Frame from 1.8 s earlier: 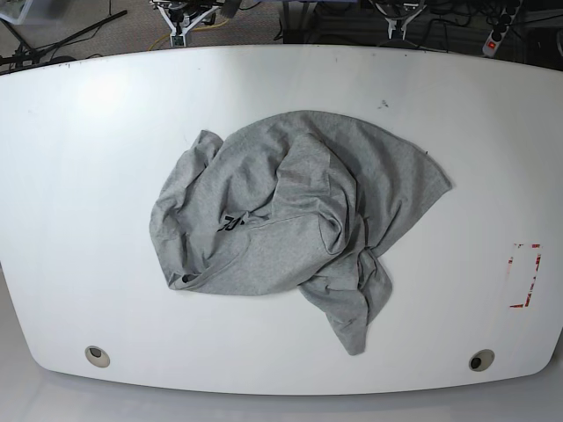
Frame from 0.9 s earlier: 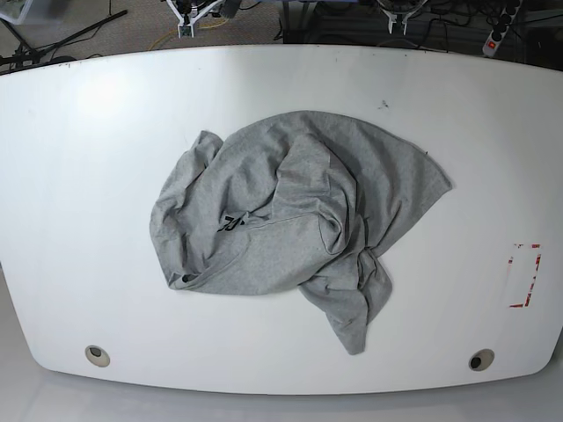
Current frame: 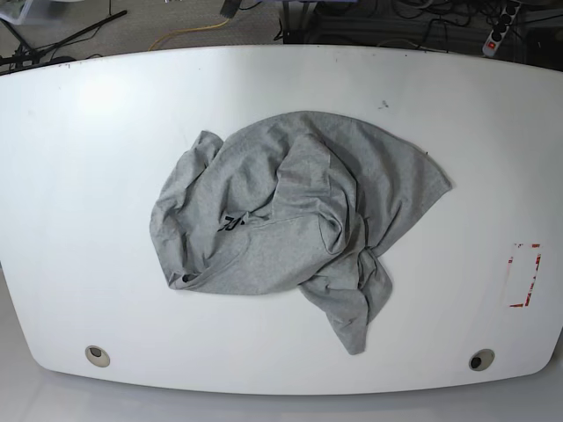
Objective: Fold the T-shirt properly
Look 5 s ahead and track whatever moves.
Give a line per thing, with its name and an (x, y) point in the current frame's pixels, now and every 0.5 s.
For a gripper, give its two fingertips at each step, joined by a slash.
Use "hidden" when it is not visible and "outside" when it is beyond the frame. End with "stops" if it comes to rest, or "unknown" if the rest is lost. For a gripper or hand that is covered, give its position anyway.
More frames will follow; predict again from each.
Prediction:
robot's left gripper: outside (477, 13)/(435, 5) (497, 55)/(453, 48) (498, 78)/(451, 72) (504, 82)/(448, 76) (503, 79)/(447, 75) (502, 81)/(447, 77) (505, 101)/(449, 98) (507, 141)/(452, 142) (489, 198)/(437, 198) (468, 197)/(420, 194)
robot's right gripper: outside outside (185, 39)/(171, 42) (198, 79)/(163, 86) (183, 170)/(147, 176) (158, 234)/(124, 235) (164, 265)/(136, 258) (180, 258)/(153, 251) (164, 242)/(163, 242) (160, 230)/(158, 231) (169, 219)/(168, 220)

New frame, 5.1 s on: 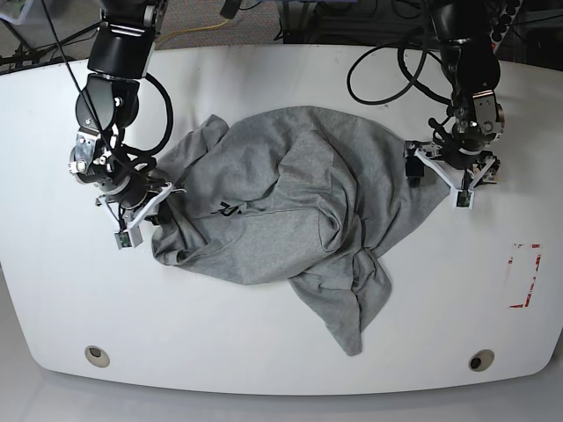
grey T-shirt with black lettering: (297, 208) (297, 207) (299, 203) (294, 226) (299, 288) (326, 349) (349, 352) (283, 291) (267, 236) (278, 196) (284, 176)
robot's left gripper: (464, 195)/(417, 192) (433, 194)/(426, 193) (437, 182)/(436, 182) (458, 242)/(456, 241) (509, 333)/(508, 333) outside outside (509, 327)/(508, 327) (479, 182)/(478, 181) (490, 102)/(489, 102) (515, 88)/(494, 82)
robot's right gripper: (166, 221)/(165, 221) (165, 217)/(163, 218) (161, 207)/(160, 207) (128, 258)/(126, 258) (98, 346)/(96, 346) outside outside (70, 294)/(69, 294) (92, 202)/(91, 201) (100, 148)/(98, 148) (106, 138)/(101, 136)

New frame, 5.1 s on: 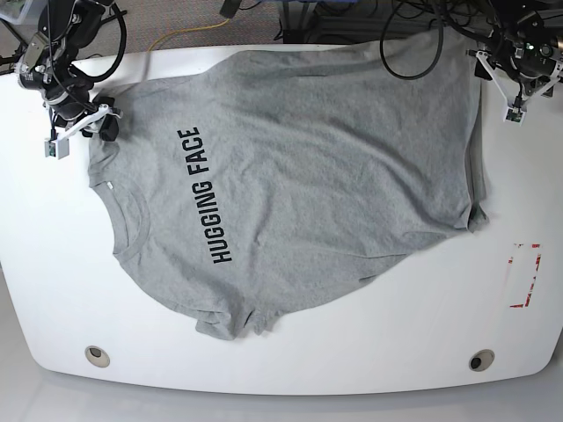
grey T-shirt with black lettering: (284, 172) (284, 170) (284, 170) (284, 170) (284, 170) (285, 170) (289, 170) (303, 168) (318, 167) (322, 167) (324, 162)
robot's left gripper: (522, 93)/(490, 84) (541, 135)/(506, 131) (519, 213)/(483, 207) (490, 208)/(450, 203) (488, 210)/(448, 210) (485, 200)/(451, 201) (464, 203)/(463, 203) (484, 197)/(483, 197) (506, 200)/(504, 200) (509, 201)/(507, 200) (515, 202)/(514, 201)
robot's right gripper: (111, 139)/(95, 135) (123, 173)/(88, 167) (129, 215)/(96, 209) (131, 215)/(99, 207) (131, 215)/(100, 207) (132, 225)/(101, 216) (126, 271)/(99, 258) (145, 285)/(116, 274) (165, 274)/(135, 265) (212, 282)/(183, 274) (189, 262)/(188, 261)

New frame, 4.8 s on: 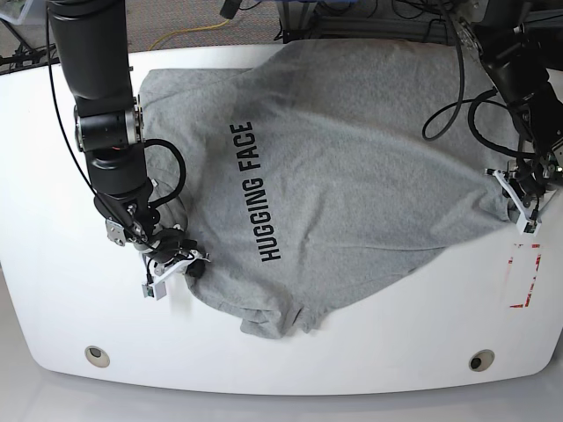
grey T-shirt with black lettering: (324, 167) (324, 154) (319, 148) (319, 148) (319, 148) (318, 148) (318, 147) (316, 178) (324, 301) (346, 376) (314, 297)
robot's left gripper: (509, 200)/(508, 200) (514, 202)/(513, 201) (505, 207)/(504, 206) (500, 206)/(499, 206) (501, 206)/(499, 206) (501, 206)/(499, 206) (500, 210)/(499, 209) (497, 257)/(496, 257) (536, 364)/(535, 363) outside (525, 298)/(523, 298)
robot's right gripper: (202, 274)/(195, 272) (172, 234)/(172, 233) (166, 219)/(163, 218) (172, 240)/(146, 236) (156, 235)/(147, 233) (168, 228)/(160, 227) (171, 214)/(171, 214) (141, 266)/(140, 266) (94, 382)/(93, 382) (78, 420)/(78, 420) (93, 283)/(92, 283)

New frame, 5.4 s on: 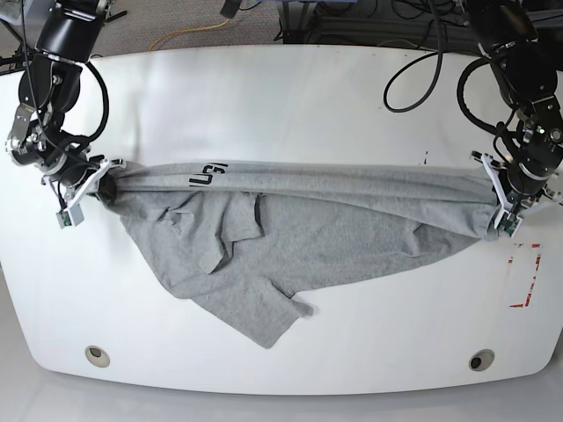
grey T-shirt with black lettering: (286, 229) (293, 206) (298, 185) (302, 174) (307, 167) (312, 161) stops
robot's left gripper: (503, 213)/(501, 212) (508, 166)/(493, 156) (509, 129)/(485, 114) (519, 127)/(500, 115) (518, 104)/(499, 87) (502, 114)/(485, 99) (477, 99)/(459, 84) outside/(560, 142) outside/(543, 152) (547, 146)/(523, 145) (535, 158)/(512, 159)
robot's right gripper: (111, 197)/(110, 197) (118, 165)/(118, 165) (120, 152)/(119, 152) (123, 147)/(122, 147) (126, 148)/(125, 148) (127, 146)/(127, 146) (127, 147)/(127, 147) (127, 147)/(126, 147) (133, 146)/(133, 147) stops

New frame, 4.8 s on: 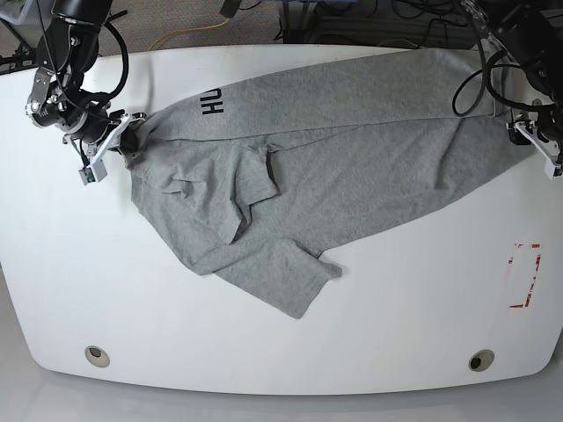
grey T-shirt with black lettering: (315, 158) (309, 167) (301, 177) (301, 184) stops
robot's left gripper: (539, 146)/(516, 147) (518, 178)/(514, 178) (503, 225)/(501, 224) (532, 258)/(506, 249) (555, 240)/(527, 227) (525, 162)/(494, 145) (522, 143)/(491, 127) (509, 136)/(502, 133) (539, 132)/(536, 132) (545, 136)/(517, 128) (511, 146)/(484, 135)
robot's right gripper: (133, 151)/(132, 151) (133, 151)/(133, 151) (121, 142)/(121, 143) (124, 135)/(123, 135) (124, 135)/(124, 135) (123, 137)/(123, 137) (128, 136)/(127, 136) stops

